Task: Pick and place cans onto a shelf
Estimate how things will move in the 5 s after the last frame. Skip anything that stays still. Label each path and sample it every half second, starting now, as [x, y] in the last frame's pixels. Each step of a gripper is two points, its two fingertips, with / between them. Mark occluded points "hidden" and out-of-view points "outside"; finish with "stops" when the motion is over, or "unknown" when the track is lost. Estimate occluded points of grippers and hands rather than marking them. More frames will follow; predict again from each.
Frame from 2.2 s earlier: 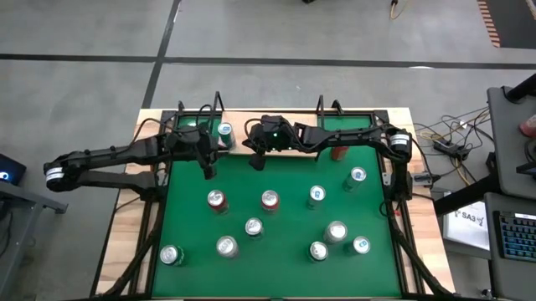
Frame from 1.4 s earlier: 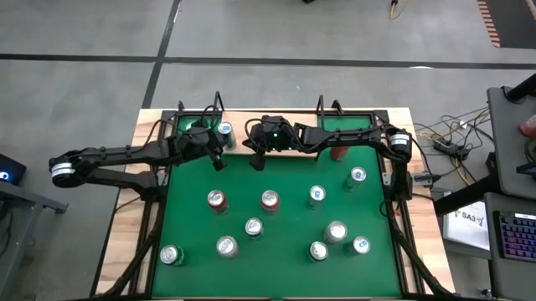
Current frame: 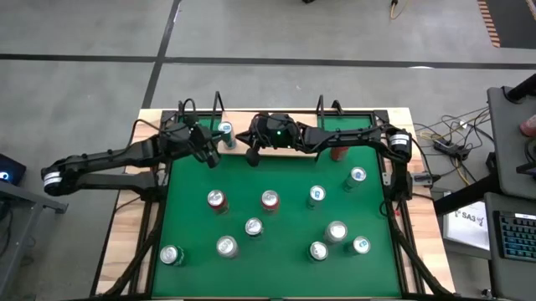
robot's left gripper: [224, 133]/[225, 134] [225, 137]/[226, 139] [228, 141]/[228, 142] [229, 142]/[229, 144] [231, 142]/[232, 144] [232, 139]/[233, 140] [234, 137]/[234, 139] [232, 135]/[232, 136] [221, 143]/[222, 145] [224, 144]/[225, 146] [225, 141]/[225, 143]
robot's right gripper: [236, 136]/[236, 136] [237, 138]/[237, 138] [237, 138]/[237, 138] [237, 138]/[237, 138] [238, 139]/[238, 139] [238, 139]/[238, 139] [238, 139]/[238, 139] [246, 147]/[246, 147] [265, 159]/[265, 159] [279, 163]/[279, 163] [288, 160]/[288, 160]

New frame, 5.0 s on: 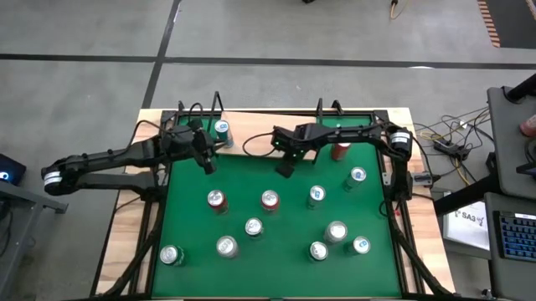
robot's left gripper: [225, 141]/[225, 143] [224, 139]/[225, 141] [223, 139]/[224, 141] [229, 142]/[230, 144] [221, 137]/[221, 139] [223, 135]/[223, 137] [225, 134]/[225, 136] [223, 131]/[224, 133] [223, 127]/[224, 129] [232, 133]/[232, 135] [224, 123]/[225, 125]
robot's right gripper: [288, 160]/[288, 160] [292, 156]/[292, 156] [292, 156]/[292, 156] [274, 149]/[274, 149] [242, 132]/[242, 132] [247, 135]/[247, 135] stops

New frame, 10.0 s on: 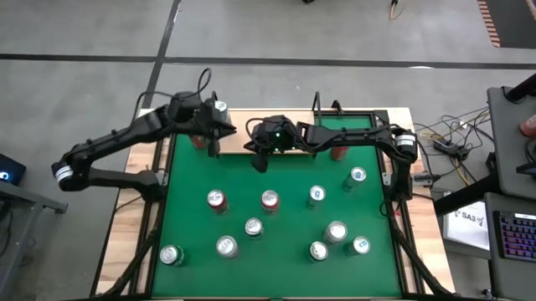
robot's left gripper: [236, 130]/[236, 132] [234, 148]/[234, 150] [235, 150]/[235, 152] [235, 149]/[236, 151] [235, 147]/[235, 149] [234, 135]/[234, 137] [229, 123]/[230, 125] stops
robot's right gripper: [243, 148]/[243, 148] [253, 168]/[253, 168] [279, 178]/[279, 178] [287, 182]/[287, 182] [284, 179]/[285, 177] [295, 171]/[306, 161] [318, 145]/[332, 134] [330, 133]/[345, 123] [335, 140]/[351, 133] [333, 145]/[348, 138] [331, 149]/[345, 142]

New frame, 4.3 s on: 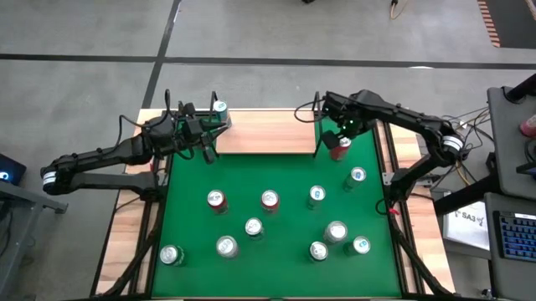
red soda can: [340, 148] [340, 143] [340, 138] [338, 118] [324, 101] [292, 116] [287, 133] [288, 136] stops
robot's right gripper: [334, 144]/[349, 137] [332, 148]/[347, 141] [332, 145]/[345, 139] [340, 120]/[354, 115] [319, 102]/[333, 94] [290, 121]/[300, 111] [289, 138]/[298, 126] [288, 142]/[295, 129] [288, 143]/[295, 131] [286, 143]/[294, 130] [282, 140]/[290, 125]

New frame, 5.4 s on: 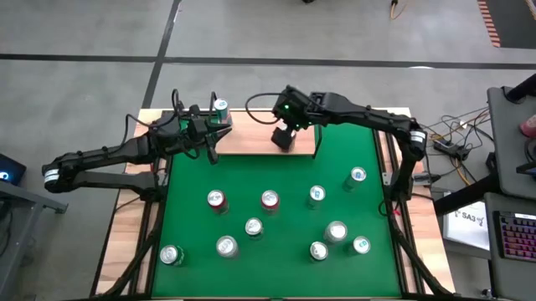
robot's left gripper: [230, 125]/[231, 127] [235, 135]/[235, 137] stops
robot's right gripper: [274, 132]/[281, 118] [283, 136]/[285, 132] [282, 127]/[283, 127] [282, 129]/[282, 129] [277, 132]/[277, 132] [277, 133]/[277, 132] [282, 127]/[282, 127] [291, 123]/[291, 123] [287, 129]/[287, 129] [294, 131]/[294, 130] [285, 142]/[285, 142]

